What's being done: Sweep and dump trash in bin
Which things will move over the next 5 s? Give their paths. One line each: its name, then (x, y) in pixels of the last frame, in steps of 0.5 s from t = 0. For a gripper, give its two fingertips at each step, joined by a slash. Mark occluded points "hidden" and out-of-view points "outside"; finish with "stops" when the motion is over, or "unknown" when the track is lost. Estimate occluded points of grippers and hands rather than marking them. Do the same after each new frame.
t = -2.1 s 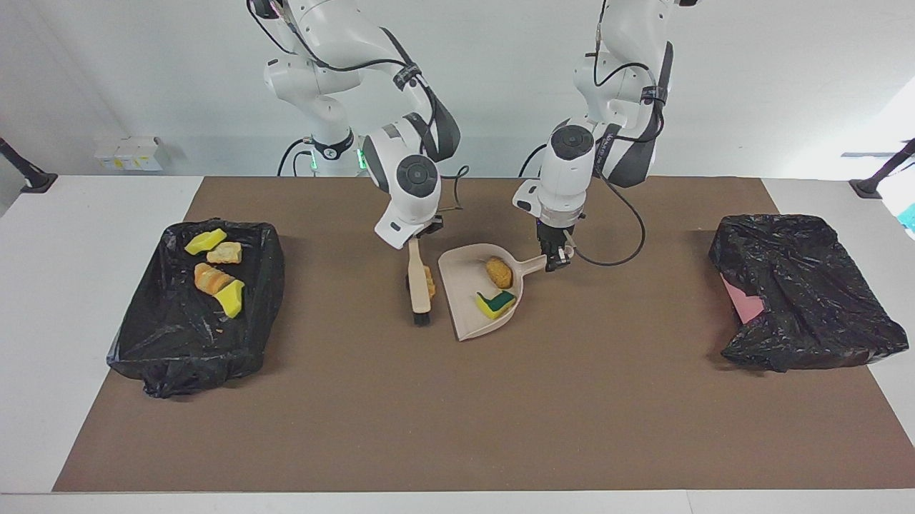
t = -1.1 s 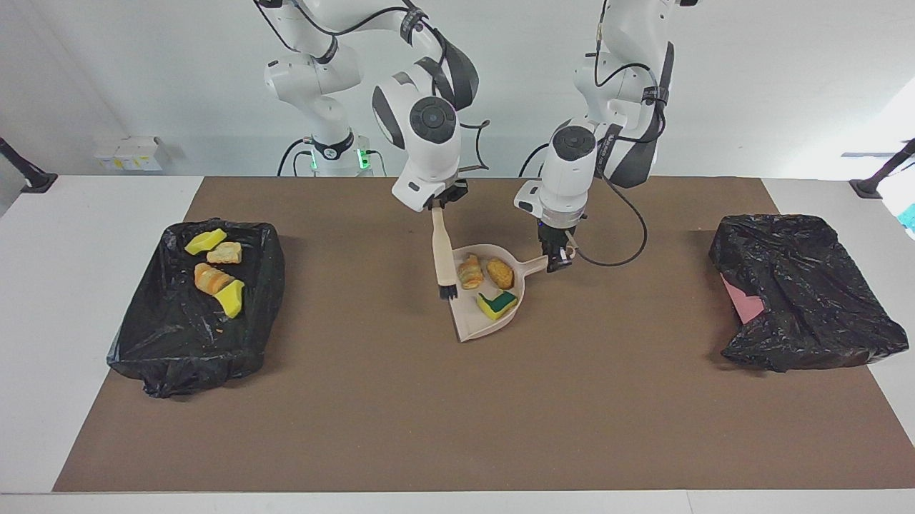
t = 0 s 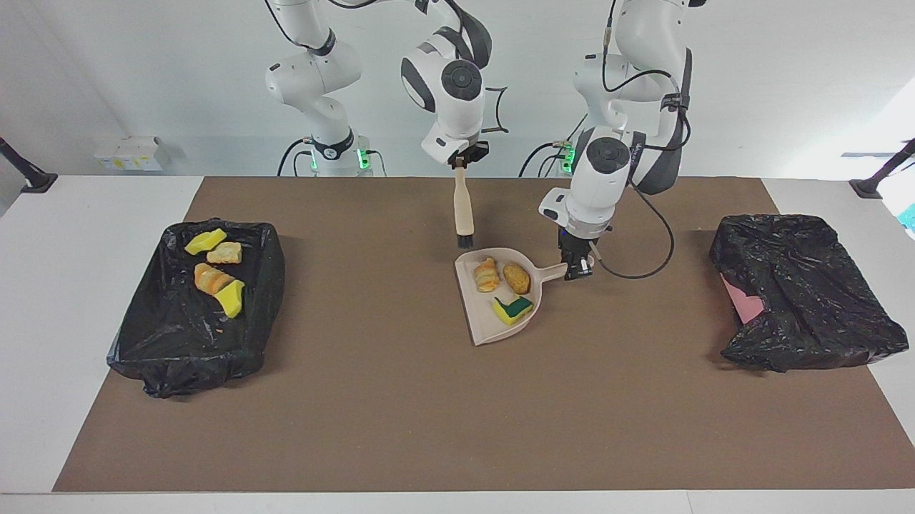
beige hand brush with black bristles: (463, 203) (480, 196) stops
beige dustpan: (500, 293) (507, 296) (551, 300) (601, 277) (650, 268) (701, 263) (757, 255) (802, 252) (839, 252) (847, 254) (857, 250)
golden croissant piece: (486, 274) (493, 277) (533, 283) (579, 259) (624, 249) (673, 244) (725, 235) (769, 235) (803, 236) (781, 247) (758, 254)
brown oval bread roll: (516, 277) (523, 281) (564, 288) (611, 266) (659, 255) (709, 249) (763, 237) (810, 233) (845, 232) (818, 249) (792, 262)
yellow and green sponge: (512, 308) (519, 313) (561, 320) (611, 300) (663, 290) (715, 283) (771, 271) (816, 268) (850, 267) stops
robot's left gripper: (564, 269)/(569, 279) (573, 275)/(577, 286) (616, 283)/(622, 295) (666, 263)/(672, 275) (715, 248)/(724, 261) (767, 241)/(777, 253) (825, 221)/(836, 233) (872, 209)/(883, 220) outside outside outside
robot's right gripper: (454, 166)/(464, 166) (472, 164)/(481, 163) (474, 165)/(483, 165) (472, 167)/(483, 166) (467, 183)/(496, 184) (405, 219)/(444, 222) (315, 219)/(359, 224) (270, 171)/(321, 178) (257, 164)/(307, 172) (248, 165)/(300, 171) (238, 165)/(290, 171)

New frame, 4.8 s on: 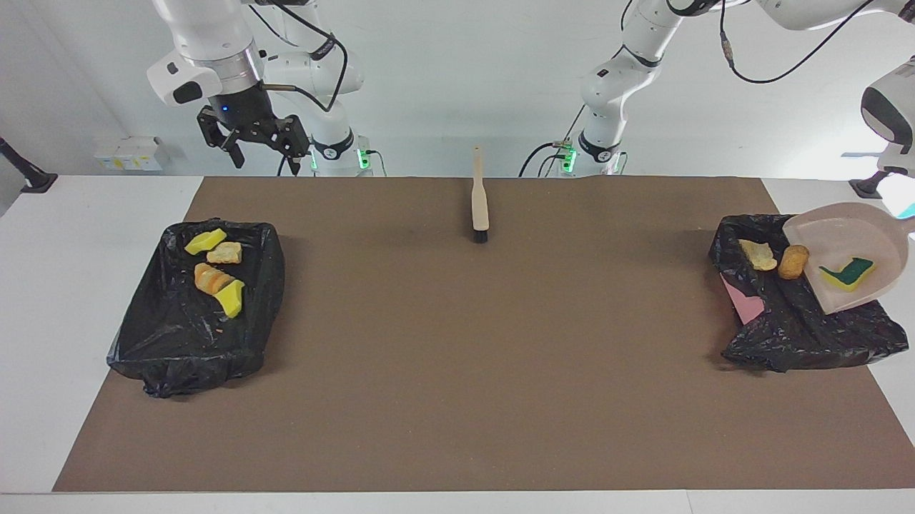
beige dustpan: (851, 253) (864, 245) (881, 221) (887, 206) (830, 218) (774, 241) (730, 270) (670, 296) (585, 316) (523, 340) (515, 337)
yellow and green sponge: (846, 273) (851, 273) (821, 286) stops
robot's left gripper: outside outside outside outside outside (837, 179)/(851, 190) (775, 197)/(790, 204) (689, 221)/(705, 226) (585, 246)/(599, 249) (513, 275)/(526, 276) (506, 278)/(534, 279)

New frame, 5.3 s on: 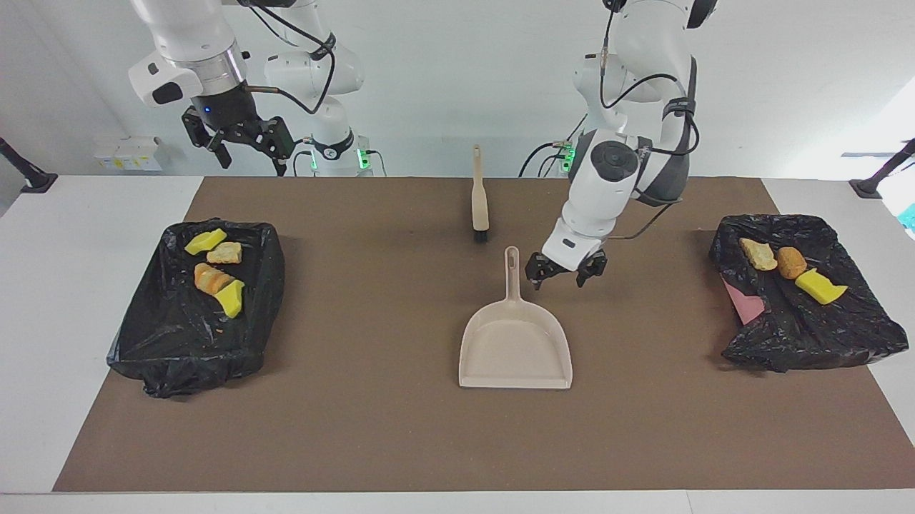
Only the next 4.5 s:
robot's left gripper: (539, 288)/(578, 285) (609, 289)/(651, 285) (677, 247)/(723, 247) (697, 213)/(744, 212) (695, 199)/(743, 199) (697, 199)/(745, 198) (696, 199)/(744, 199) (687, 199)/(736, 199) (694, 199)/(742, 199) (695, 199)/(744, 199)

